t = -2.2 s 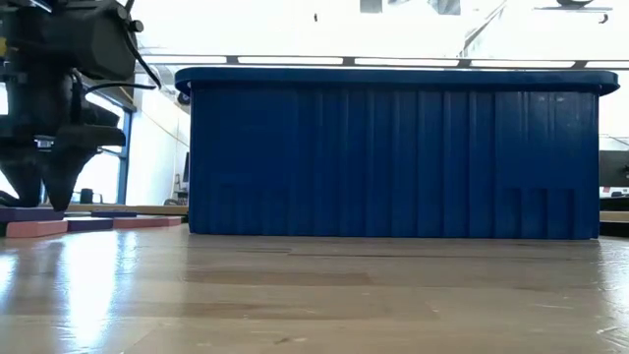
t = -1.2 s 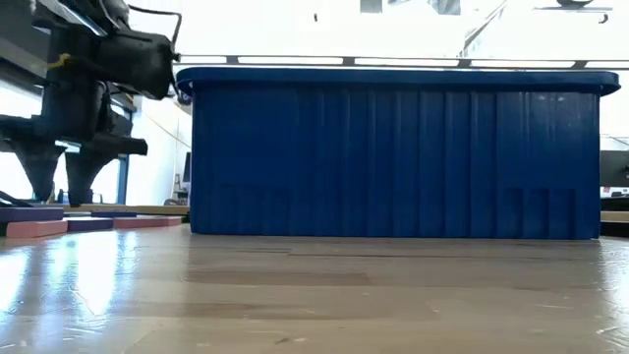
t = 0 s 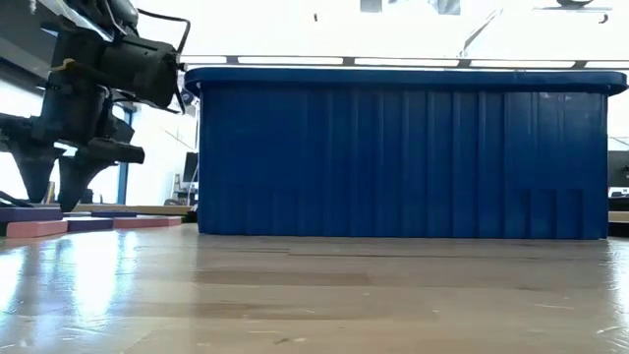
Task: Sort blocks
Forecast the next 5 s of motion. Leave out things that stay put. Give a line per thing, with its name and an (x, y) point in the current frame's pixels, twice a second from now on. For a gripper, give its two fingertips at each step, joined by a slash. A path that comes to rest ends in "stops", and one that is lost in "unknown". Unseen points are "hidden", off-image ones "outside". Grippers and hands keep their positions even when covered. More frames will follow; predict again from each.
purple block: (30, 214) (28, 214) (34, 210) (49, 195) hidden hidden hidden hidden hidden hidden hidden
black robot gripper: (35, 204)/(66, 212) (24, 210)/(52, 220) (35, 207)/(56, 216) (68, 186)/(87, 190) (161, 152)/(177, 155) (254, 118)/(267, 120) (294, 151)/(306, 154) (291, 171)/(303, 174) (298, 148)/(311, 150) (294, 197)/(311, 200) (301, 172)/(322, 173)

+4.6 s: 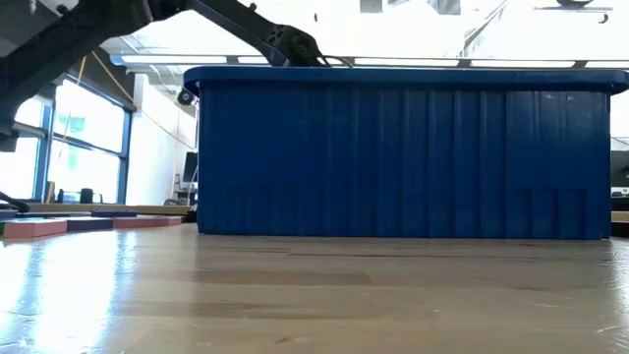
blue plastic bin: (405, 153) (405, 153) (405, 153) (405, 153) (405, 153) (405, 153) (408, 152) (415, 149) stops
purple block: (87, 224) (87, 224) (87, 224) (87, 224) (87, 225) (87, 225) (85, 226) (76, 227) (71, 227) (94, 177) (131, 102)
red block: (34, 229) (34, 229) (34, 229) (34, 229) (32, 229) (29, 229) (24, 229) (13, 231) stops
black robot gripper: (293, 206)/(311, 209) (303, 163)/(324, 164) (247, 40)/(266, 28) (143, 69)/(164, 68) (123, 123)/(147, 121) (103, 176)/(130, 175) (86, 216)/(116, 213) (73, 216)/(106, 218) (61, 223)/(91, 233) (87, 176)/(105, 184) (156, 110)/(169, 115)

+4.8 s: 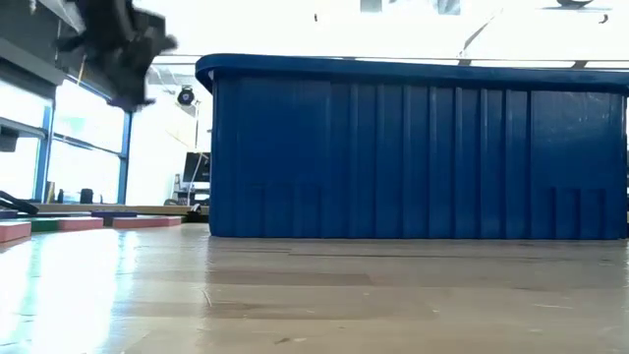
black robot gripper: (122, 104)/(135, 110) (208, 119)/(220, 124) (293, 135)/(305, 137) (310, 169)/(322, 172) (298, 187)/(312, 188) (248, 119)/(263, 113) (197, 52)/(215, 37) (145, 75)/(165, 69) (121, 138)/(143, 141) (109, 180)/(129, 187) (103, 208)/(122, 217)

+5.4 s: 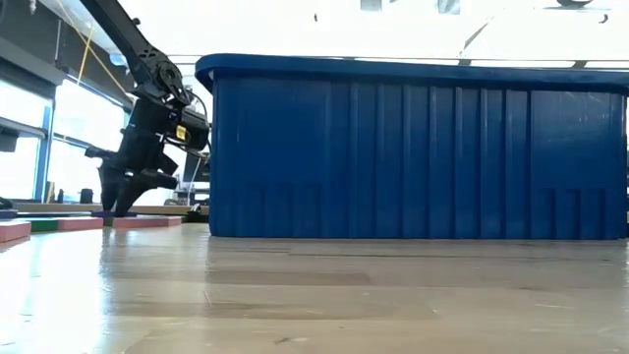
purple block: (114, 214) (118, 214) (122, 214) (123, 214) (120, 214) (164, 135) (198, 76) hidden hidden hidden hidden
black robot gripper: (107, 211)/(119, 217) (110, 212)/(116, 216) (117, 207)/(123, 210) (115, 206)/(125, 209) (108, 213)/(119, 216) (154, 134)/(162, 137) (237, 80)/(243, 82) (308, 111)/(316, 112) (313, 167)/(322, 169) (314, 201)/(328, 203) (309, 149)/(329, 149)

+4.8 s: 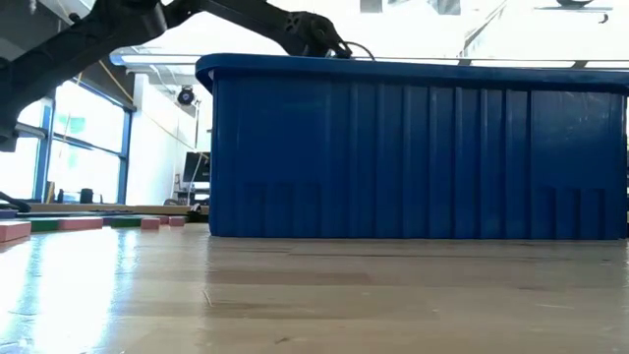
blue plastic bin: (417, 148) (417, 148) (417, 148) (417, 148) (417, 148) (420, 148) (424, 146) (429, 145) stops
black robot gripper: (312, 201)/(331, 203) (305, 71)/(325, 69) (221, 5)/(237, 0) (106, 91)/(126, 94) (17, 155)/(23, 164) (0, 186)/(1, 198) (0, 199)/(4, 210) (0, 208)/(10, 217) (5, 208)/(11, 215) (0, 212)/(0, 220) (8, 212)/(11, 219)

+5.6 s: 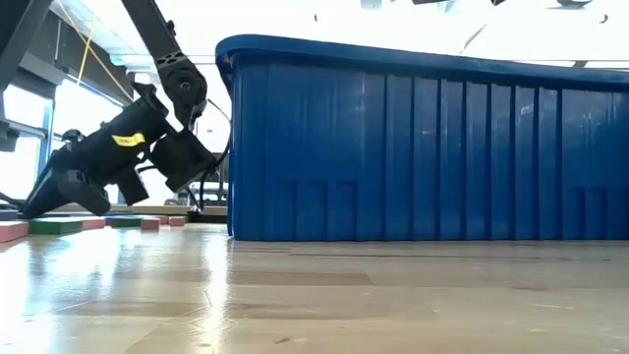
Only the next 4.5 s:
red block: (8, 231) (8, 231) (8, 231) (8, 231) (8, 231) (13, 231) (25, 231) stops
black robot gripper: (19, 211)/(25, 218) (3, 202)/(16, 209) (21, 206)/(29, 211) (12, 212)/(19, 219) (0, 214)/(0, 221) (0, 216)/(0, 225) (0, 208)/(0, 218) (0, 187)/(0, 197) (0, 192)/(0, 205) (0, 199)/(0, 210)

